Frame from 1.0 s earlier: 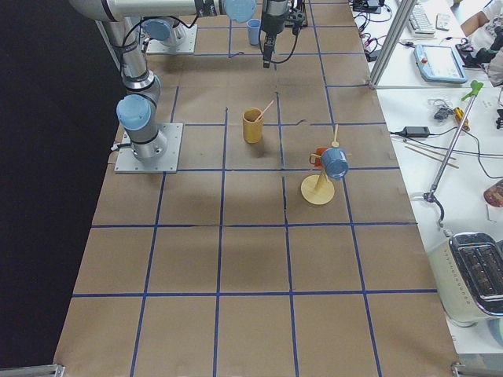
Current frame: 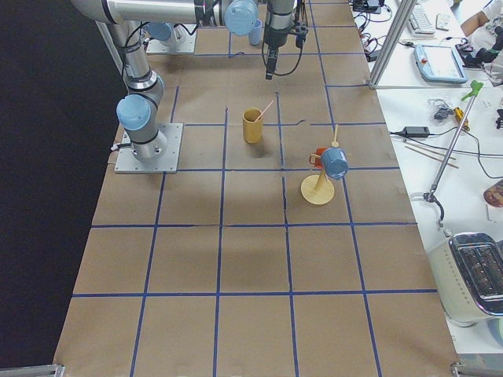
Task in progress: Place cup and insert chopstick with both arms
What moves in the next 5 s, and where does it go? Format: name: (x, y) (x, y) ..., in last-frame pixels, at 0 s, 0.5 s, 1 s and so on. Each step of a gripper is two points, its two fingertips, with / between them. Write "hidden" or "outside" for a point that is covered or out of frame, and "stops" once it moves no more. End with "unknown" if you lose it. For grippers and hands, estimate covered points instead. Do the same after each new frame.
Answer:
light blue cup: (255, 33) hidden hidden hidden hidden hidden hidden (273, 76) stops
pink chopstick: (261, 115) (261, 115) (261, 115) (261, 115) (261, 115) (261, 115) (262, 110) (266, 89) (268, 77) (272, 71) (278, 62)
right gripper: (269, 79)/(269, 76) (270, 91)/(270, 88) (271, 103)/(271, 99) (272, 114)/(272, 110) (272, 111)/(272, 108) (273, 108)/(273, 105) (275, 99)/(275, 96) (279, 73)/(279, 70) (282, 59)/(282, 56) (286, 54)/(286, 52) (291, 46)/(291, 44)
left gripper: (255, 27)/(255, 23) (255, 30)/(255, 26) (256, 33)/(256, 29) (256, 37)/(256, 33) (262, 47)/(262, 43) (268, 58)/(268, 54) (272, 66)/(272, 62) (273, 67)/(273, 63) (274, 59)/(274, 55) (279, 44)/(279, 41) (286, 31)/(286, 27)

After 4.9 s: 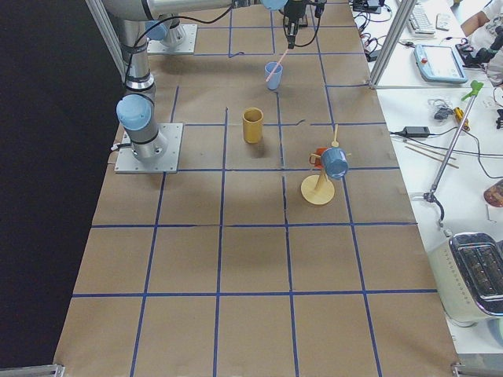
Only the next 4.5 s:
pink chopstick: (277, 64) (278, 49) (279, 48) (280, 55) (281, 60) (282, 63) hidden hidden hidden hidden
right gripper: (291, 49)/(291, 46) (290, 34)/(290, 32) (290, 34)/(290, 32) (291, 40)/(291, 39) (291, 45)/(291, 43) (291, 49)/(291, 47) (287, 56)/(287, 53) (279, 64)/(279, 61) (271, 73)/(271, 69) (272, 70)/(272, 67)

